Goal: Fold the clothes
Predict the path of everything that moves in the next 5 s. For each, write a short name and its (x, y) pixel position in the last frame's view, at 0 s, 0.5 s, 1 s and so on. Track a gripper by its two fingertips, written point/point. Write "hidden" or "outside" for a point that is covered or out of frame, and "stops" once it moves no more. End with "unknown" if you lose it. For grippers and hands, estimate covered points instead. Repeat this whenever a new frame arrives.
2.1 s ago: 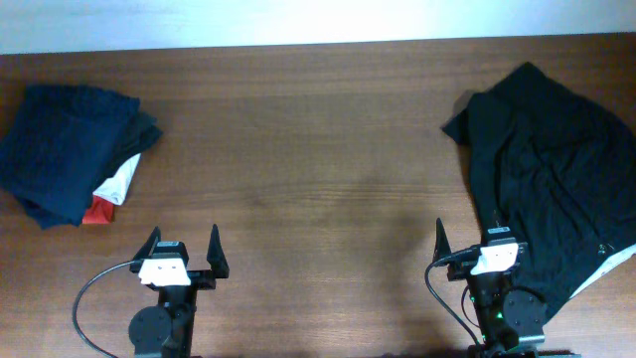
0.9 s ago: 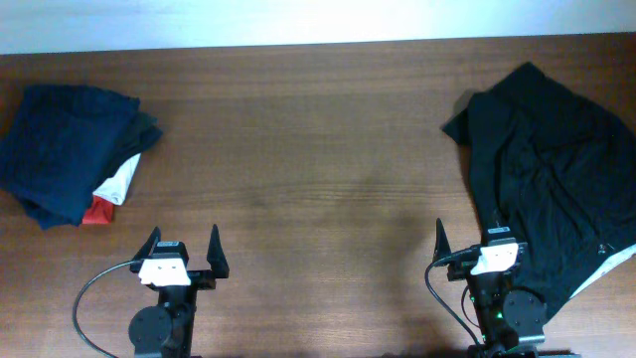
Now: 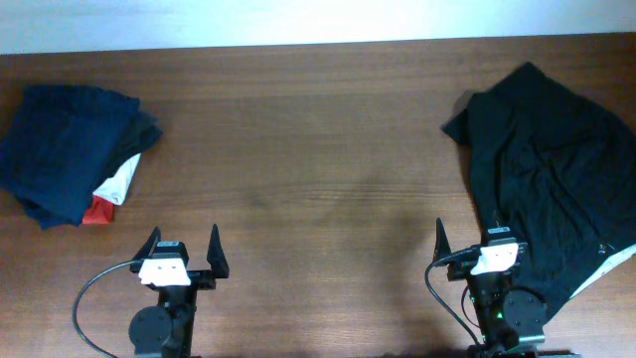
black shorts: (555, 181) (555, 181) (555, 181) (555, 181) (555, 181) (555, 181) (484, 172) (370, 154) (370, 154) (369, 153) (354, 145)
robot's left gripper: (162, 229)/(215, 228) (162, 229)/(215, 228) (163, 229)/(215, 227) (162, 204)/(214, 200) (163, 179)/(215, 176) (163, 179)/(216, 177) (163, 172)/(215, 170) (187, 162)/(234, 163) (238, 194)/(278, 195) (259, 209)/(265, 209) (224, 141)/(224, 141)
robot's right gripper: (440, 220)/(492, 213) (439, 219)/(491, 213) (445, 208)/(497, 203) (442, 180)/(495, 177) (468, 182)/(518, 187) (486, 191)/(487, 191) (400, 146)/(400, 146) (363, 139)/(404, 139) (463, 175)/(498, 185) (465, 212)/(472, 214) (423, 247)/(423, 247)

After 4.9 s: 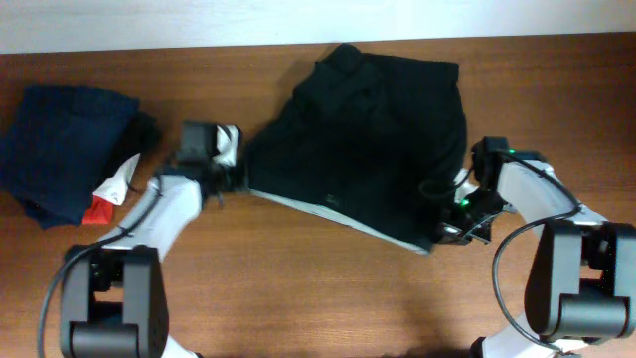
black shorts: (368, 147) (303, 135) (318, 142) (337, 151) (355, 159) (359, 162) (360, 163) (360, 163) (361, 165) (349, 175) (333, 187)
robot's left gripper: (245, 174)/(245, 174) (185, 133)/(228, 125) (247, 198)/(290, 199) (265, 209)/(307, 215) (268, 201)/(310, 207) (275, 215)/(316, 216) (288, 231)/(297, 230) (274, 222)/(308, 218) (294, 211)/(294, 211) (236, 164)/(236, 164) (213, 196)/(213, 196)
robot's right gripper: (437, 241)/(437, 241) (390, 225)/(418, 232) (407, 120)/(441, 127) (410, 123)/(423, 126) (492, 175)/(492, 175) (504, 207)/(505, 207) (504, 208)/(505, 208) (505, 209)/(505, 209) (505, 209)/(505, 209) (482, 223)/(482, 223) (441, 241)/(477, 242)

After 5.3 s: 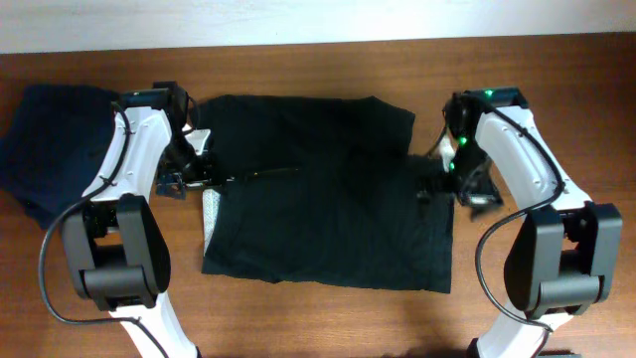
black shorts: (323, 195) (323, 195) (322, 189) (321, 184) stops
robot's left gripper: (190, 196)/(228, 192) (209, 193)/(246, 189) (210, 192)/(247, 189) (210, 192)/(247, 189) (205, 196)/(246, 192) (186, 202)/(231, 189) (193, 273)/(233, 244) (212, 276)/(231, 257) (220, 264)/(220, 264) (215, 263)/(215, 263) (214, 268)/(214, 268)
robot's right gripper: (421, 214)/(468, 217) (370, 146)/(391, 140) (381, 149)/(381, 149) (382, 45)/(427, 41) (444, 152)/(492, 164) (466, 174)/(510, 201) (425, 251)/(456, 286) (420, 256)/(449, 294) (424, 251)/(451, 291) (432, 268)/(453, 302) (431, 276)/(438, 290)

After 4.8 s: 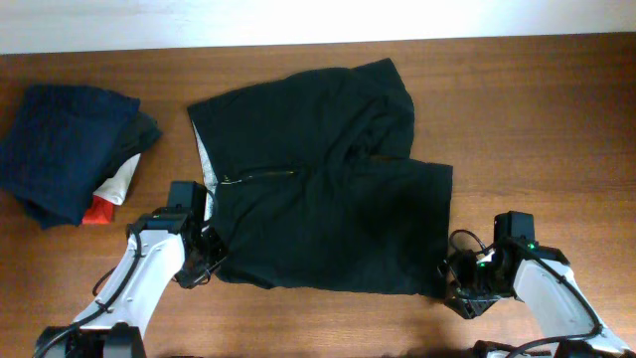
black shorts: (319, 185) (318, 180) (328, 157) (326, 155) (316, 155) (307, 155) (306, 155) (306, 155) (309, 157) (314, 159) (348, 169)
robot's left gripper: (215, 266)/(215, 266) (215, 269)/(215, 269) (224, 223)/(224, 223) (213, 203)/(213, 203) (205, 154)/(205, 154) (177, 165)/(206, 139) (168, 177)/(202, 145) (200, 187)/(238, 166) (197, 174)/(237, 157) (197, 178)/(237, 161) (202, 189)/(242, 172)
robot's right gripper: (430, 275)/(445, 302) (436, 273)/(437, 273) (498, 187)/(499, 187) (517, 138)/(517, 138) (435, 94)/(435, 94) (382, 63)/(422, 67) (391, 124)/(410, 124) (421, 194)/(445, 195) (400, 163)/(431, 173) (404, 150)/(410, 154) (500, 208)/(501, 209)

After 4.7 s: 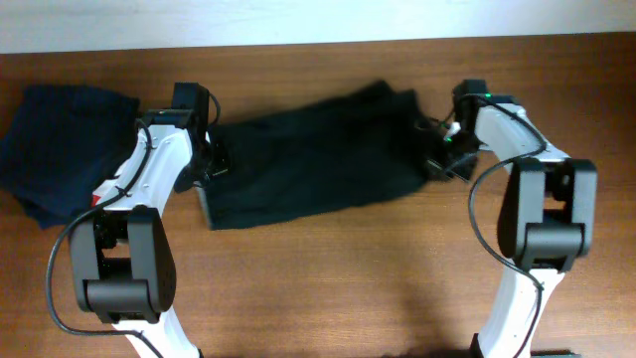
black shorts: (316, 160) (376, 178) (388, 181) (388, 181) (388, 176) (390, 174) (394, 174) (386, 170) (358, 166) (323, 167) (331, 166)
robot's left gripper: (197, 182)/(237, 166) (231, 160)/(263, 151) (296, 156)/(296, 156) (304, 151)/(304, 151) (329, 115)/(329, 115) (244, 149)/(284, 138) (264, 182)/(302, 168) (283, 166)/(283, 166) (280, 120)/(280, 120) (250, 115)/(250, 115) (240, 103)/(240, 103)
robot's right gripper: (434, 180)/(434, 181) (490, 209)/(524, 219) (499, 186)/(549, 203) (474, 173)/(502, 182) (456, 173)/(481, 178) (454, 167)/(480, 172) (454, 168)/(480, 173) (448, 159)/(460, 161) (319, 194)/(320, 194) (366, 172)/(366, 172) (401, 197)/(402, 197)

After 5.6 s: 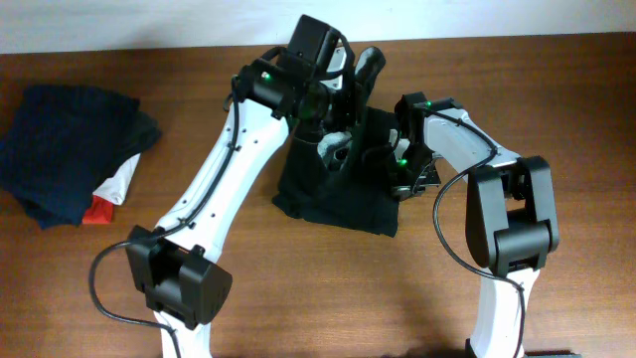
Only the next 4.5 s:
black shorts: (340, 164) (343, 165) (343, 165) (337, 163) (309, 150) (156, 102) (89, 100) (77, 108) (70, 116) (89, 126)
robot's left gripper: (360, 119)/(360, 119) (298, 92)/(326, 83) (265, 95)/(297, 86) (287, 124)/(315, 120) (313, 137)/(313, 137) (145, 43)/(145, 43) (28, 61)/(28, 61) (17, 67)/(17, 67) outside outside/(42, 55)
robot's right gripper: (398, 200)/(398, 200) (451, 163)/(452, 164) (400, 149)/(401, 149) (387, 199)/(387, 199) (403, 202)/(403, 202) (446, 180)/(446, 180) (446, 181)/(446, 181) (446, 181)/(446, 181) (446, 181)/(446, 181) (440, 180)/(451, 182)

